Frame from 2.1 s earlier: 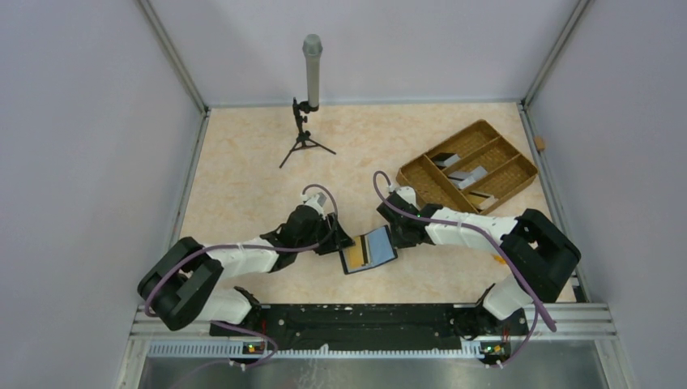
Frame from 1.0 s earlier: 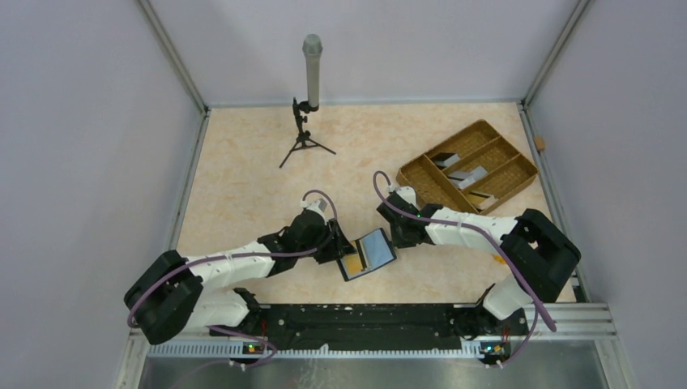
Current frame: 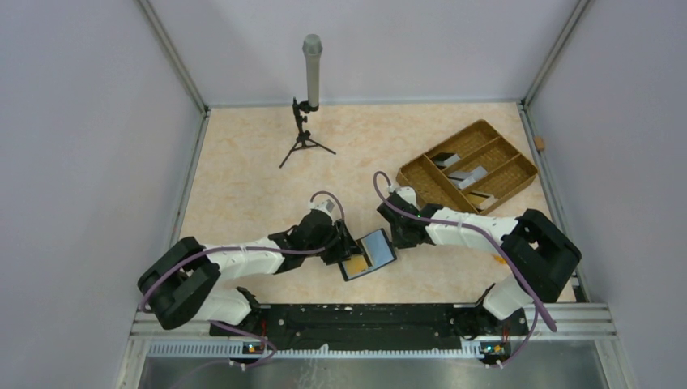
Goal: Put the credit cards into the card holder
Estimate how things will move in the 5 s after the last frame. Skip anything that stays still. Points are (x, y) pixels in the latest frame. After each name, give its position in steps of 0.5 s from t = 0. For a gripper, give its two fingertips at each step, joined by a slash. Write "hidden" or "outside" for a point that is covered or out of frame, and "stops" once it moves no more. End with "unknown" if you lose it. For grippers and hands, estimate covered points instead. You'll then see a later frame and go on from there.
robot's left gripper: (351, 256)/(363, 252) (351, 254)/(364, 250) (348, 249)/(363, 244) (333, 256)/(347, 249) (336, 259)/(345, 255) (340, 260)/(345, 257) (341, 260)/(346, 258) (341, 261)/(346, 257) (341, 262)/(344, 260) (336, 256)/(336, 256) (334, 241)/(334, 241)
robot's right gripper: (400, 243)/(400, 243) (409, 247)/(412, 247) (402, 236)/(416, 234) (371, 248)/(381, 245) (369, 252)/(376, 251) (366, 255)/(369, 254) (363, 257)/(365, 256) (359, 258)/(362, 258) (356, 258)/(358, 257) (360, 254)/(365, 253) (363, 239)/(376, 237)

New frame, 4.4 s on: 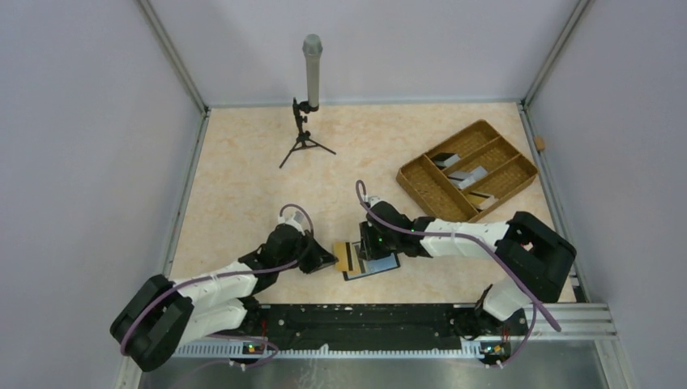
gold credit card: (343, 257) (346, 249) (348, 243) (350, 247) (350, 249) (351, 253) (350, 253) (350, 254) (350, 253) (348, 259) (350, 266)
robot's left gripper: (336, 258)/(336, 258) (334, 242)/(334, 242) (341, 247)/(341, 247) (342, 250)/(342, 250) (342, 249)/(345, 250) (346, 253)/(346, 253) (342, 250)/(342, 250) (347, 254)/(347, 254) (349, 252)/(349, 252) (352, 258)/(352, 258) (350, 262)/(350, 262)
robot's right gripper: (360, 256)/(364, 254) (363, 239)/(376, 237) (352, 237)/(359, 234) (353, 237)/(353, 237) (352, 241)/(352, 241) (352, 243)/(352, 243) (373, 230)/(390, 228) (402, 240)/(413, 238) (403, 245)/(403, 245) (400, 254)/(400, 254) (401, 255)/(402, 255)

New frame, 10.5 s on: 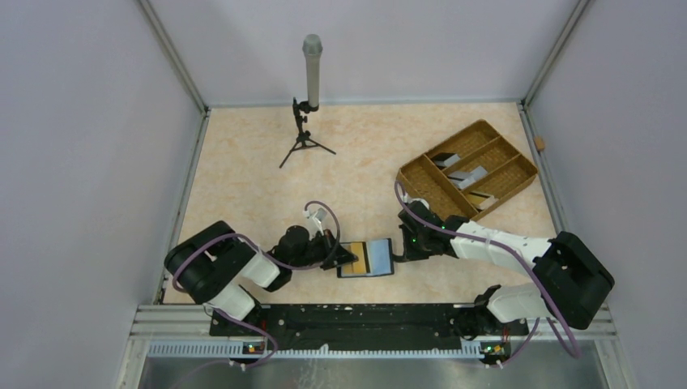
gold credit card: (355, 258) (359, 260) (361, 261) (361, 261) (361, 261) (361, 262) (363, 263) (365, 263) (368, 263) stops
robot's left gripper: (358, 257)/(358, 257) (363, 260)/(363, 260) (364, 261)/(364, 261) (363, 261)/(363, 261) (364, 261)/(364, 261) (364, 261)/(364, 261) (364, 262)/(364, 262) (367, 262)/(367, 262) (369, 261)/(369, 261) stops
robot's right gripper: (405, 257)/(406, 257) (405, 257)/(406, 257) (406, 258)/(414, 257) (395, 252)/(406, 251) (391, 264)/(404, 262) (393, 265)/(401, 265) stops

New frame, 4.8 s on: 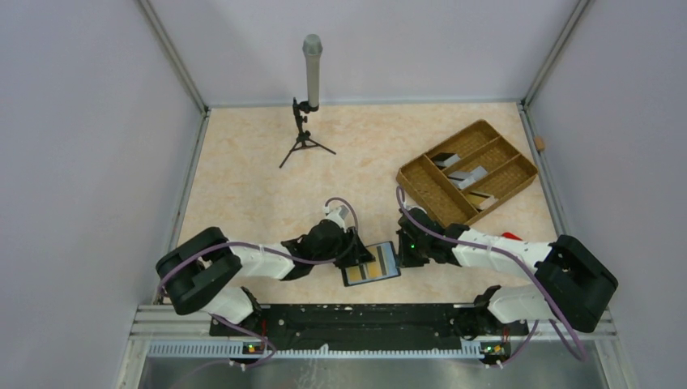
robot's left gripper: (365, 259)/(374, 257) (366, 264)/(376, 263) (371, 266)/(381, 265) (376, 263)/(386, 262) (370, 257)/(385, 257) (341, 264)/(357, 261) (343, 266)/(351, 264) (344, 266)/(350, 265) (344, 266)/(350, 264) (346, 264)/(353, 262) (315, 253)/(338, 245)
robot's right gripper: (397, 264)/(397, 264) (397, 264)/(397, 264) (397, 264)/(397, 264) (397, 264)/(397, 264) (398, 259)/(403, 258) (390, 262)/(395, 262) (389, 264)/(394, 264) (383, 261)/(388, 261) (376, 263)/(380, 263) (363, 263)/(369, 261) (368, 237)/(388, 233)

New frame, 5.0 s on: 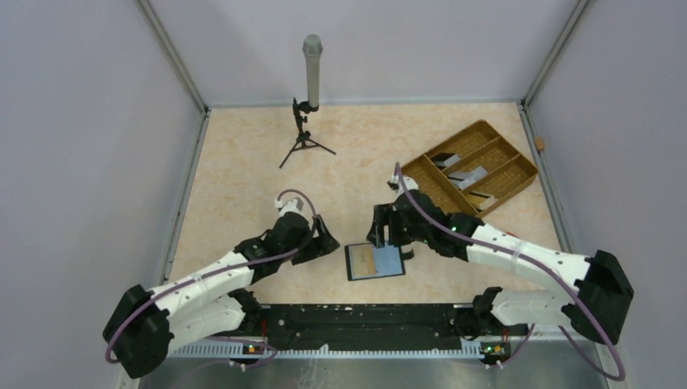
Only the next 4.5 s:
silver credit card: (460, 179) (460, 179) (460, 179) (460, 179) (460, 179) (460, 179) (461, 178) (464, 176) (448, 172) (398, 218)
robot's left gripper: (314, 252)/(337, 244) (278, 207)/(307, 202) (269, 205)/(300, 204) (271, 206)/(301, 206) (272, 206)/(302, 206) (272, 207)/(302, 207) (272, 207)/(302, 207) (271, 207)/(301, 207) (286, 205)/(313, 209) (345, 223)/(358, 238)
robot's right gripper: (369, 236)/(388, 232) (448, 190)/(472, 197) (464, 174)/(485, 185) (460, 174)/(479, 184) (464, 178)/(478, 186) (469, 179)/(475, 183) (472, 176)/(473, 177) (477, 166)/(477, 166) (467, 161)/(467, 161) (394, 214)/(394, 214)

